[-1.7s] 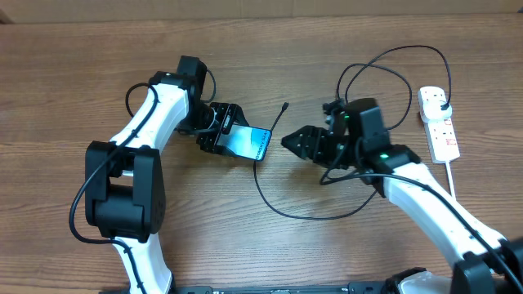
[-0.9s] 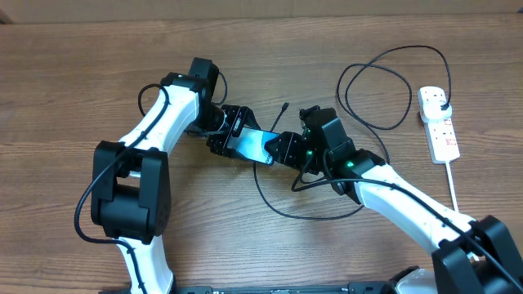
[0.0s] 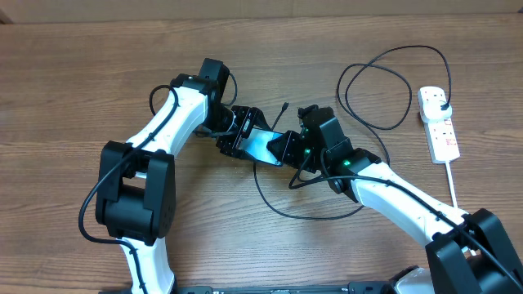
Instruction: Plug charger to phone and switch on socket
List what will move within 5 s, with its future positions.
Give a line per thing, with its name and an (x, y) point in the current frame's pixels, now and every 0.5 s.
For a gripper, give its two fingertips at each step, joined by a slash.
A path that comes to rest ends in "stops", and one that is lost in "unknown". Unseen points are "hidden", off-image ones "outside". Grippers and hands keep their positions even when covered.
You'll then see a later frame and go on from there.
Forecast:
blue-screen Galaxy smartphone: (261, 146) (262, 144) (273, 135) (295, 107) (312, 71) (340, 56) (343, 56) (324, 59) (312, 61) stops
robot's left gripper: (259, 157)/(269, 131) (260, 156)/(270, 130) (262, 149)/(275, 118) (271, 122)/(287, 89) (286, 75)/(297, 49) (284, 44)/(283, 25) (284, 54)/(285, 28) (303, 68)/(310, 41) (303, 58)/(308, 42) (304, 53)/(306, 45) (304, 53)/(306, 48)
robot's right gripper: (270, 147)/(273, 148) (272, 146)/(272, 146) (281, 137)/(281, 137) (302, 113)/(302, 113) (315, 72)/(315, 72) (359, 61)/(359, 61) (351, 80)/(351, 80) (333, 73)/(333, 73) (319, 73)/(319, 73) (318, 70)/(318, 70) (314, 70)/(314, 70)

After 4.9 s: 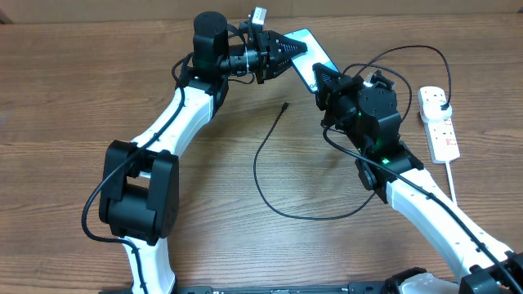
blue-screen Galaxy smartphone: (310, 60) (308, 60) (306, 60) (304, 60) (283, 56) (236, 46) (206, 32) (202, 27) (205, 66) (208, 77) (209, 76)
robot's left gripper: (304, 53)/(306, 47) (305, 54)/(306, 49) (305, 53)/(305, 52) (307, 53)/(307, 53) (283, 50)/(283, 50) (228, 37)/(228, 37) (199, 16)/(199, 16) (196, 9)/(196, 9) (202, 65)/(202, 65) (207, 66)/(207, 65) (207, 66)/(207, 66)
robot's right gripper: (315, 71)/(315, 71) (313, 71)/(313, 71) (312, 71)/(312, 71) (302, 74)/(302, 83) (301, 83)/(308, 102) (305, 128)/(320, 140) (317, 107)/(336, 116) (309, 98)/(329, 106) (292, 95)/(310, 101) (278, 99)/(291, 104) (280, 104)/(290, 109)

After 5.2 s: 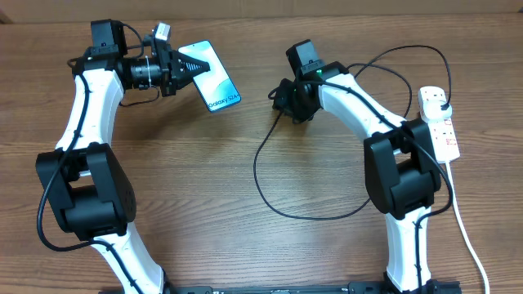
blue-screen Galaxy smartphone: (209, 76) (209, 76) (209, 76) (208, 77) (208, 77) (208, 77) (209, 77) (217, 77) (234, 79) (233, 78) (237, 79)
black charger cable: (358, 127) (359, 129) (363, 133) (368, 139) (369, 140) (369, 140) (367, 136) (362, 133) (357, 136) stops
robot's left gripper: (207, 66)/(207, 66) (207, 66)/(207, 66) (207, 66)/(207, 66) (207, 67)/(207, 67) (207, 67)/(207, 67) (207, 67)/(207, 67) (207, 68)/(207, 67) (215, 65)/(215, 65) (232, 68)/(232, 68) stops
robot's right gripper: (276, 107)/(286, 111) (278, 112)/(283, 115) (286, 130)/(286, 130) (285, 150)/(298, 151) (285, 143)/(293, 145) (285, 147)/(285, 147) (280, 135)/(281, 135) (270, 131)/(270, 131) (259, 138)/(259, 138) (256, 139)/(256, 139) (252, 139)/(252, 139)

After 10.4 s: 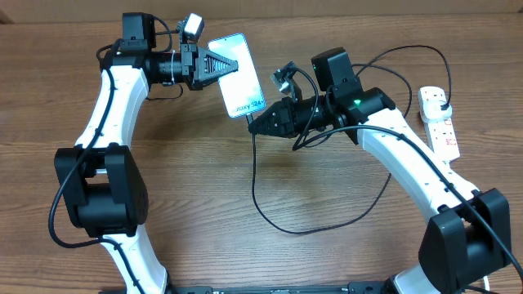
blue-screen Galaxy smartphone: (237, 75) (241, 82) (230, 118) (229, 133) (229, 142) stops
black charger cable: (355, 135) (355, 136) (348, 144) (347, 148) stops
robot's left gripper: (238, 66)/(238, 66) (241, 73)/(241, 73) (230, 112)/(230, 112) (231, 132)/(231, 132) (223, 137)/(231, 134) (222, 138)/(231, 134) (204, 127)/(222, 120) (159, 69)/(192, 56) (150, 64)/(186, 47) stops
robot's right gripper: (253, 128)/(253, 128) (269, 127)/(276, 129) (287, 134)/(300, 138) (285, 140)/(301, 143) (286, 141)/(302, 144) (287, 141)/(303, 144) (294, 142)/(311, 146) (302, 119)/(321, 120) (318, 112)/(354, 106) (326, 118)/(366, 108) (342, 91)/(389, 84)

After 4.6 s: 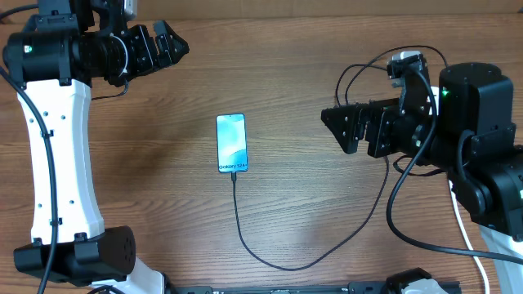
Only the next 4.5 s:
robot's left gripper: (150, 64)/(187, 47) (150, 64)/(187, 47) (150, 64)/(186, 47) (150, 64)/(186, 47) (150, 64)/(186, 47) (150, 64)/(186, 47) (150, 64)/(186, 47) (133, 71)/(174, 54) (129, 94)/(175, 90) (138, 133)/(185, 140)
robot's right gripper: (326, 117)/(367, 107) (343, 88)/(391, 80) (367, 129)/(414, 120) (360, 167)/(402, 157) (356, 171)/(397, 161) stops

